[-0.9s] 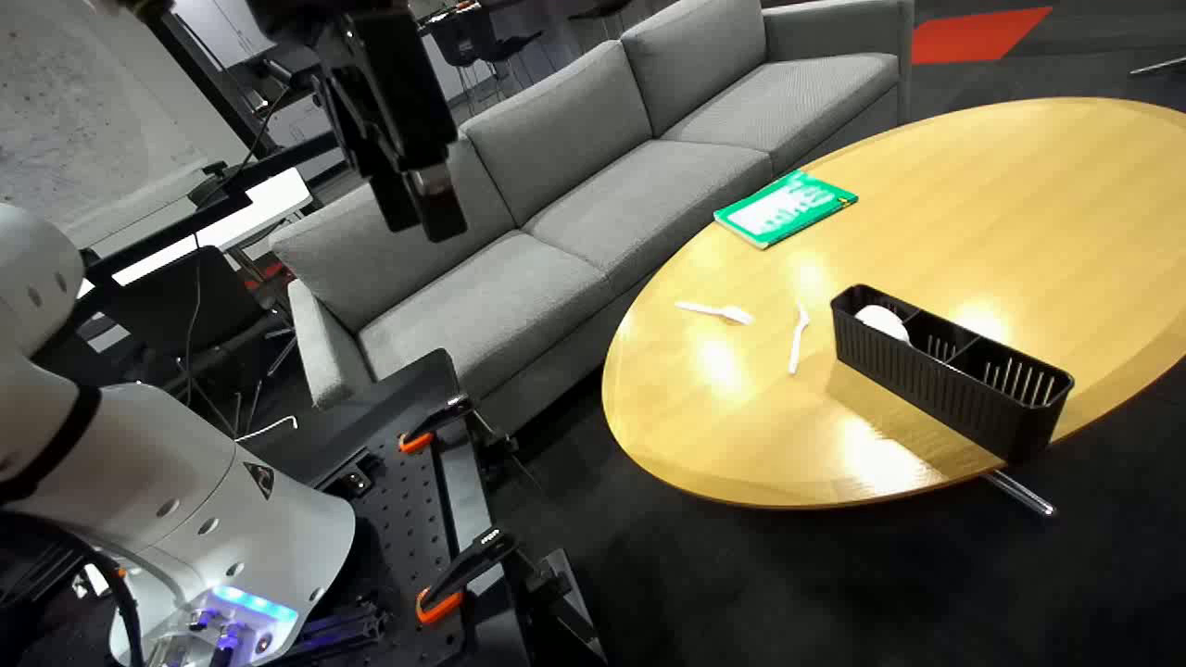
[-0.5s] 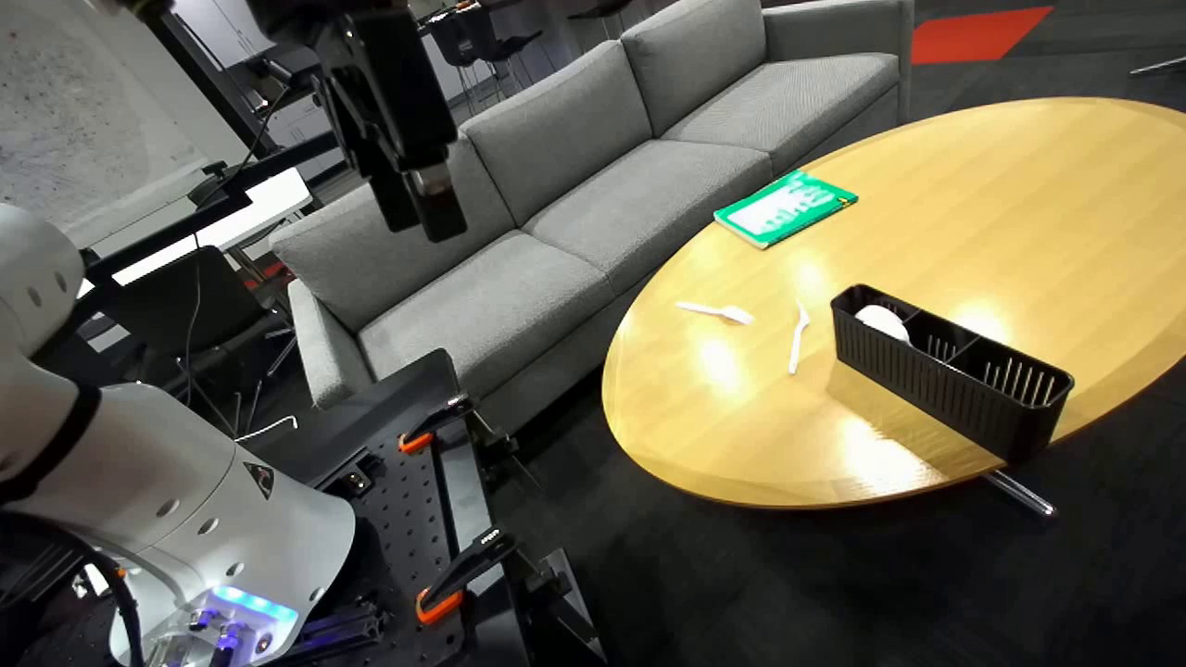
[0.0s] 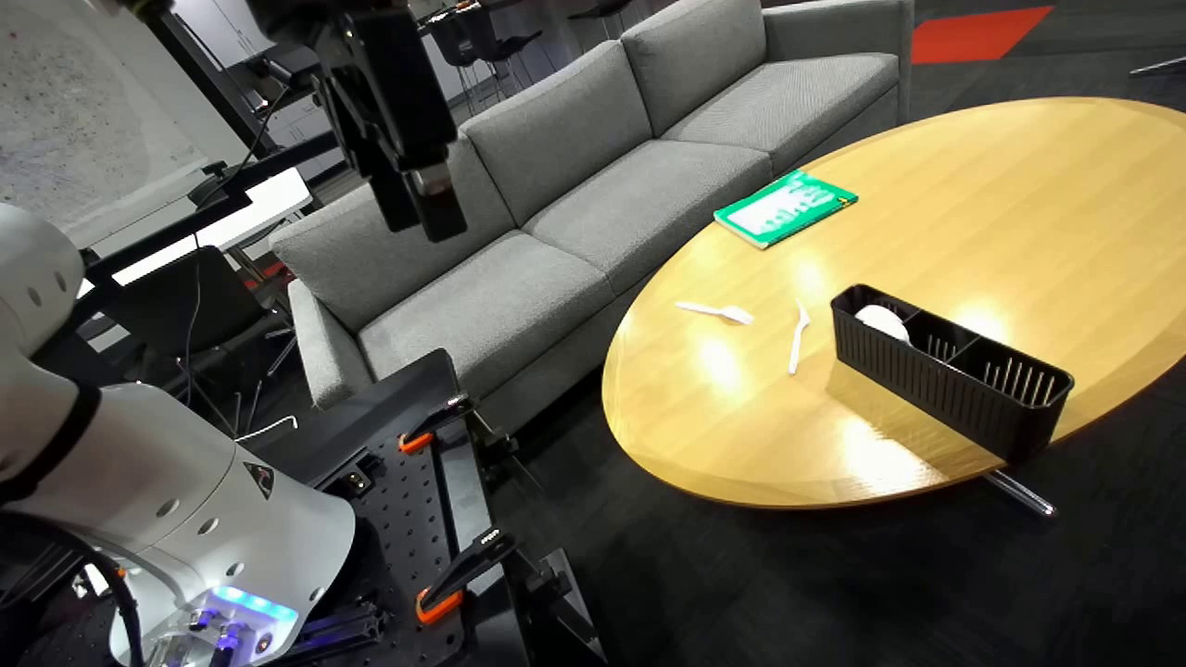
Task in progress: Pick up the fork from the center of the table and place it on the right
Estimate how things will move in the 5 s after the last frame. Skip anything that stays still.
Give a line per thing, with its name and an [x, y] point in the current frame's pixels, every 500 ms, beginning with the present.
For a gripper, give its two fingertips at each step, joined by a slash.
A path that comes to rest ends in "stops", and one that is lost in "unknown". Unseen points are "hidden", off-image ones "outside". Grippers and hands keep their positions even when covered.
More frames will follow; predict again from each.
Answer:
gripper: [452, 234]/[409, 227] [555, 152]/[493, 165] [661, 106]/[589, 133] [665, 127]/[598, 149] [692, 155]/[626, 171] [755, 228]/[693, 237] [783, 266]/[725, 272] [792, 293]/[736, 294] [801, 313]/[746, 312] [815, 327]/[765, 323] [805, 329]/[786, 327]

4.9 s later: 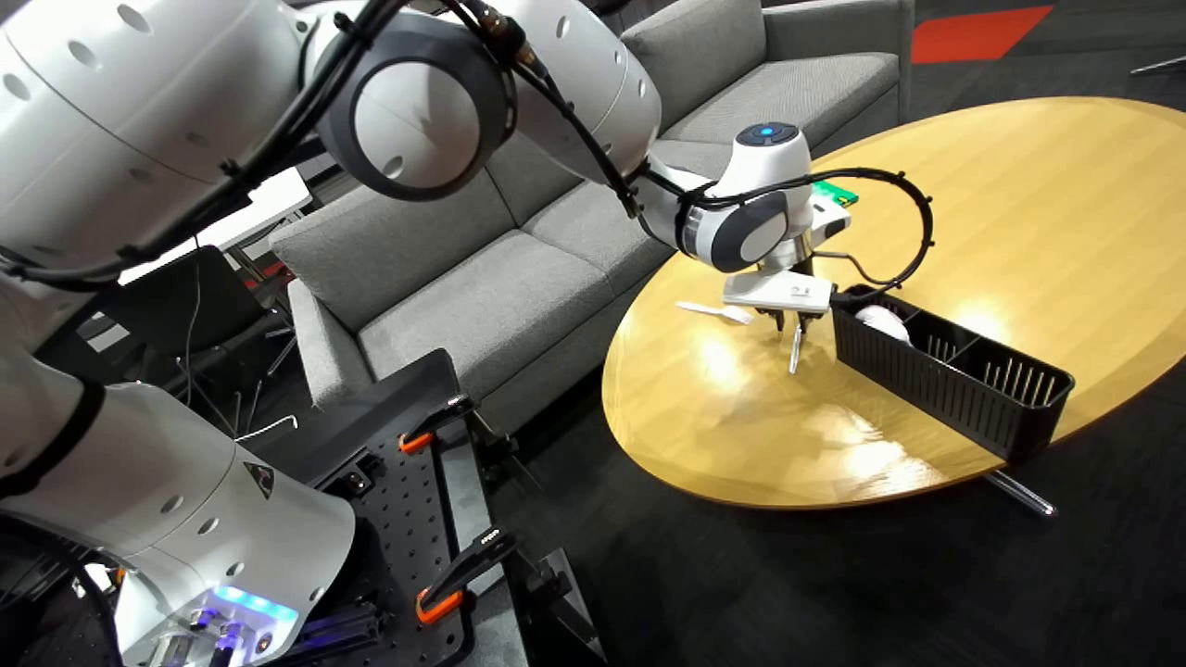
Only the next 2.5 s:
white plastic fork: [799, 337] [791, 337] [766, 345] [738, 392] [730, 410] [728, 420]
gripper: [806, 329]/[783, 327] [796, 328]/[795, 328] [770, 335]/[769, 335] [744, 383]/[744, 382] [730, 413]/[720, 407] [743, 367]/[704, 349]

